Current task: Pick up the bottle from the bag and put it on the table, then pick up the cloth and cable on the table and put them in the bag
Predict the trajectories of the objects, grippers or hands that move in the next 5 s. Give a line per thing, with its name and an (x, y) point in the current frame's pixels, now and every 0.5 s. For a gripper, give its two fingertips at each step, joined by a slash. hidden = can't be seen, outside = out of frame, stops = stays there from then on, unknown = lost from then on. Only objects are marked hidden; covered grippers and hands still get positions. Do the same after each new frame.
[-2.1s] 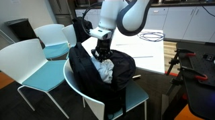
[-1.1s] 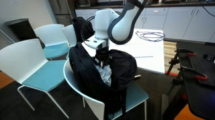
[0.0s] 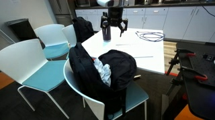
gripper: (106, 34)/(119, 36) (120, 28)/(132, 31) (135, 28)/(144, 32) (141, 29)/(148, 33) (147, 32)/(153, 36) (158, 31)/(162, 36) (160, 28)/(162, 32) (155, 30)/(156, 35) (152, 38)/(153, 42) (153, 39)/(152, 43) (152, 40)/(152, 42)

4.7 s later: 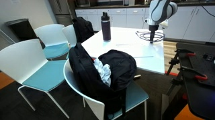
coiled blue cable: (151, 36) (151, 35) (151, 35) (147, 33) (151, 29) (156, 19) (155, 16) (149, 17) (141, 15) (129, 7) (115, 15)
gripper: (152, 40)/(152, 43) (152, 40)/(152, 41) (151, 40)/(151, 40) (149, 36)/(149, 36) (155, 26)/(156, 26) (162, 9)/(163, 9) (162, 5)/(163, 4) (155, 1)/outside outside outside outside

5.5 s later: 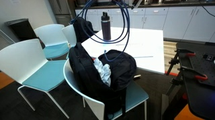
coiled blue cable: (105, 26) (108, 39) (111, 48) (108, 55) (108, 58) stops
gripper: (113, 4)/(114, 1) (115, 25)/(116, 23) (113, 39)/(113, 38) (105, 45)/(104, 43) (109, 43)/(103, 39) (123, 34)/(114, 30) (128, 17)/(116, 15) (131, 8)/(123, 5) (129, 18)/(125, 15) (118, 33)/(117, 29) (110, 36)/(110, 34)

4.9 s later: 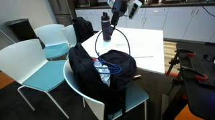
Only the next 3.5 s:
coiled blue cable: (110, 58) (109, 56) (108, 61) (109, 63) (111, 60) stops
gripper: (110, 36)/(110, 34) (107, 33)/(107, 33) (102, 44)/(102, 44) (107, 53)/(107, 53) (112, 38)/(113, 37) (114, 21)/(117, 16) (116, 7)/outside (129, 2)/outside

